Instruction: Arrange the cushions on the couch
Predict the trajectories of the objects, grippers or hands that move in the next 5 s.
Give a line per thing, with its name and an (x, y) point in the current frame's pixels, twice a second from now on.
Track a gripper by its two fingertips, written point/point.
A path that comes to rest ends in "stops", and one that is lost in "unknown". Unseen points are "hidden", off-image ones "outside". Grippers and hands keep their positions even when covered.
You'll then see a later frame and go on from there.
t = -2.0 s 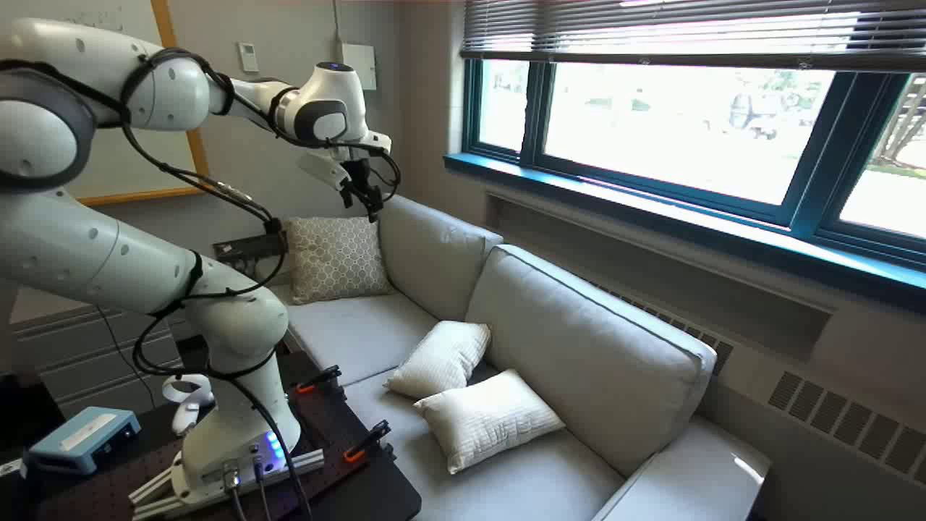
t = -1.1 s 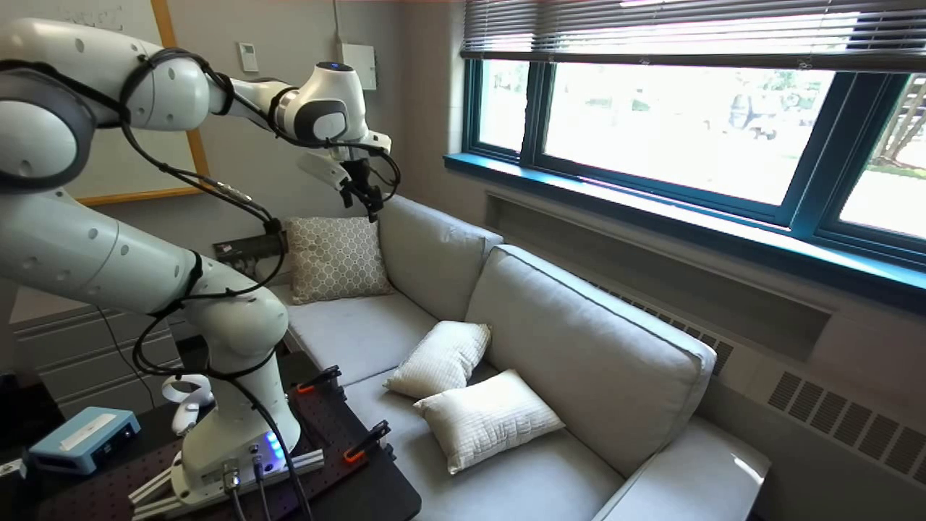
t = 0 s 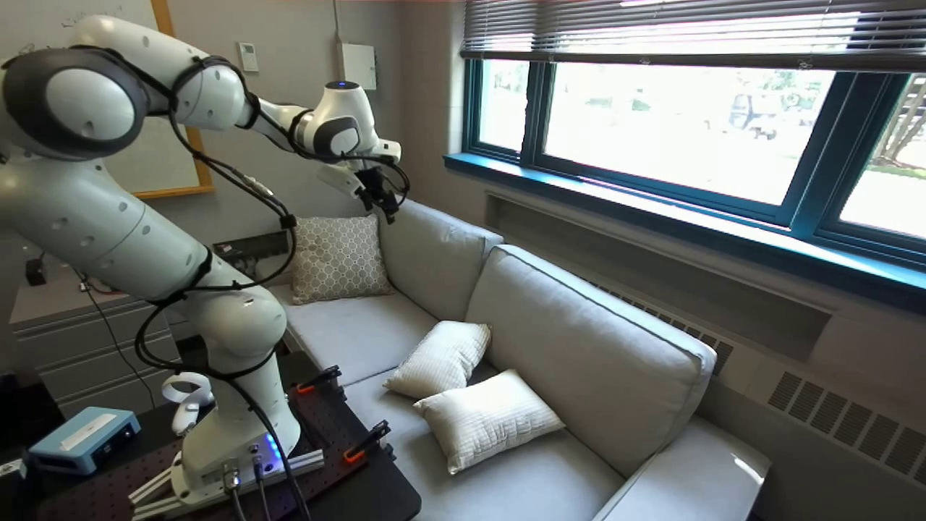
gripper: (393, 222)/(373, 210) (440, 245)/(425, 232) (454, 281)/(443, 265) (454, 289)/(444, 273) (452, 299)/(440, 286) (459, 324)/(445, 312) (473, 355)/(461, 342) (482, 371)/(471, 356) (477, 374)/(466, 359) (463, 394)/(453, 379) (457, 401)/(451, 383)

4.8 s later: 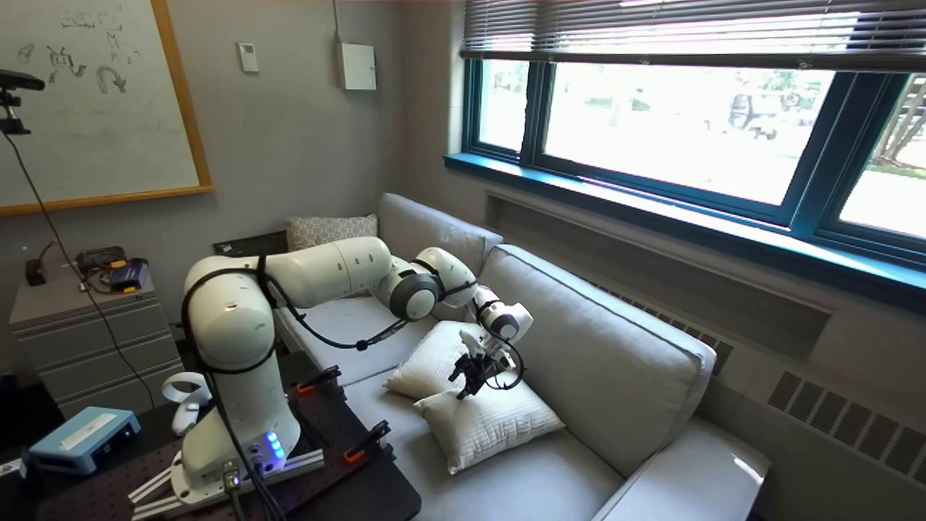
white ribbed cushion: (488, 418) (488, 418) (488, 419) (488, 421) (496, 425) (512, 435) (532, 454) (542, 468) (555, 475) (562, 474) (566, 471)
gripper: (458, 398)/(450, 381) (464, 402)/(462, 387) (474, 399)/(477, 388) (477, 405)/(480, 401) (489, 402)/(489, 402) (522, 422)/(523, 422) (553, 470)/(554, 470) (562, 502)/(563, 501) (574, 495)/(575, 495) (592, 498)/(593, 497) (581, 483)/(582, 482)

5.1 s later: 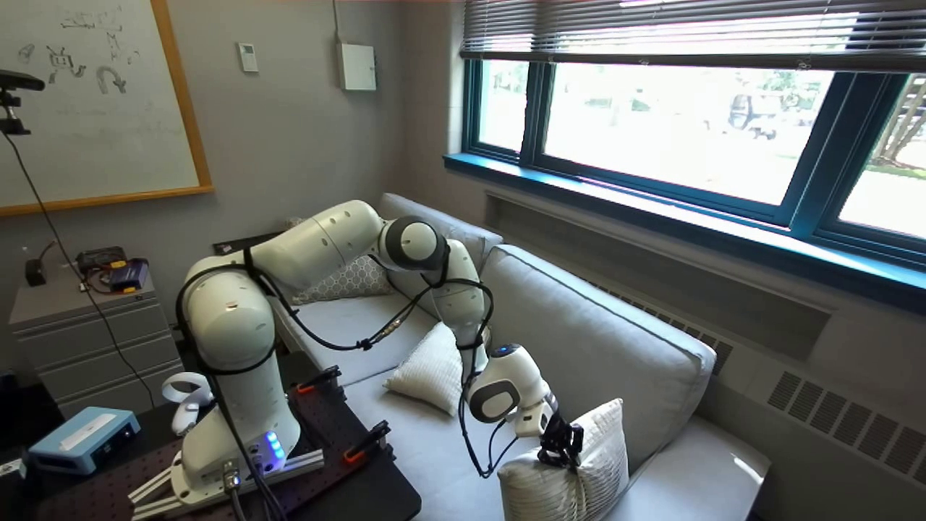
white ribbed cushion: (567, 470) (564, 457) (560, 444) (552, 461) (556, 489) stops
gripper: (578, 472)/(579, 471) (572, 435)/(573, 434) (564, 411)/(565, 410) (557, 453)/(558, 452) outside outside (539, 515)/(565, 497) (539, 518)/(566, 500) (536, 518)/(565, 499) (550, 492)/(582, 473) (576, 478)/(613, 465)

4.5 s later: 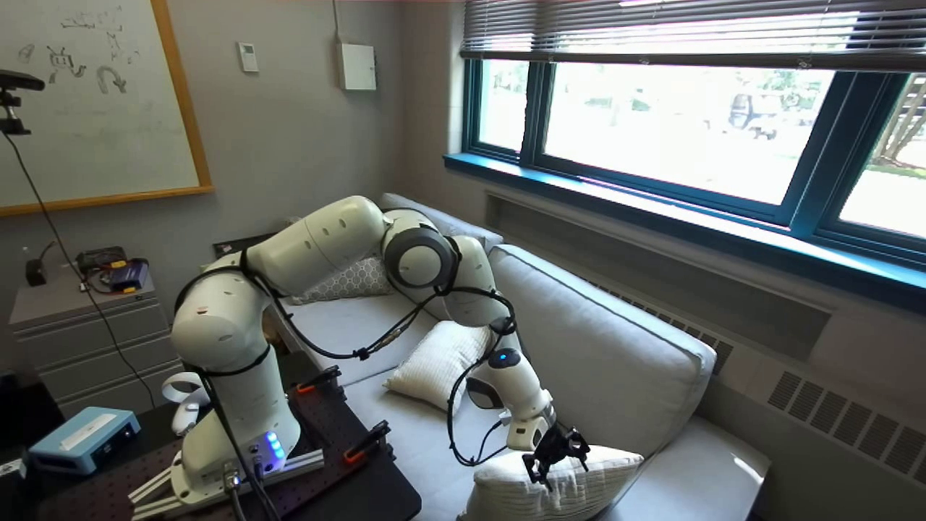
gripper: (552, 490)/(584, 471) (576, 478)/(614, 465) (570, 479)/(607, 468) (555, 486)/(595, 491) (558, 518)/outside (585, 500)/outside (579, 490)/(615, 520) (603, 472)/(632, 511) (622, 457)/(640, 500) (618, 446)/(634, 485) (622, 466)/(643, 505)

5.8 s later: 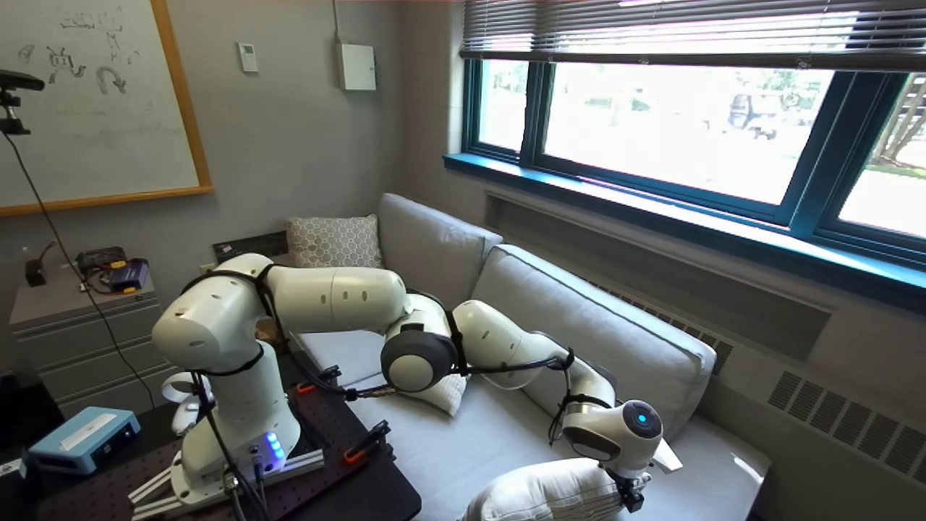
white ribbed cushion: (551, 501) (546, 499) (535, 488) (527, 477) (530, 481) (532, 488) (537, 487) (539, 489) (546, 490) (559, 489) (570, 492)
gripper: (603, 470)/(624, 507) (604, 479)/(614, 496) (585, 439)/(587, 441) (567, 423)/(569, 425) (577, 449)/(580, 451) (579, 450)/(581, 452) (586, 444)/(588, 446) (586, 448)/(589, 449) (593, 448)/(596, 450) (602, 444)/(604, 446) (592, 437)/(607, 445)

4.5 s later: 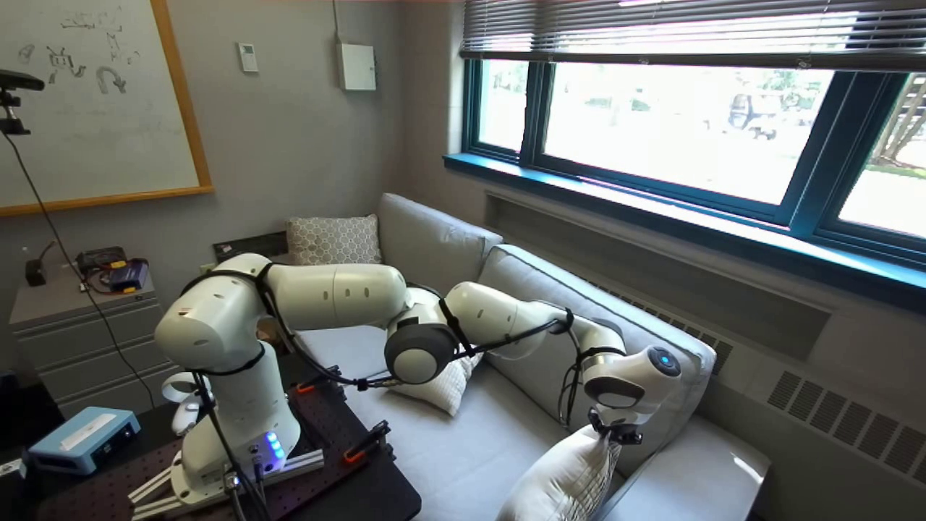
gripper: (601, 444)/(604, 445) (592, 437)/(608, 445) (592, 430)/(626, 447) (610, 439)/(648, 454) (607, 439)/(645, 453) (589, 404)/(623, 412) (571, 392)/(601, 391) (564, 395)/(589, 386) (567, 387)/(592, 376) (561, 387)/(583, 374) (558, 393)/(575, 373)

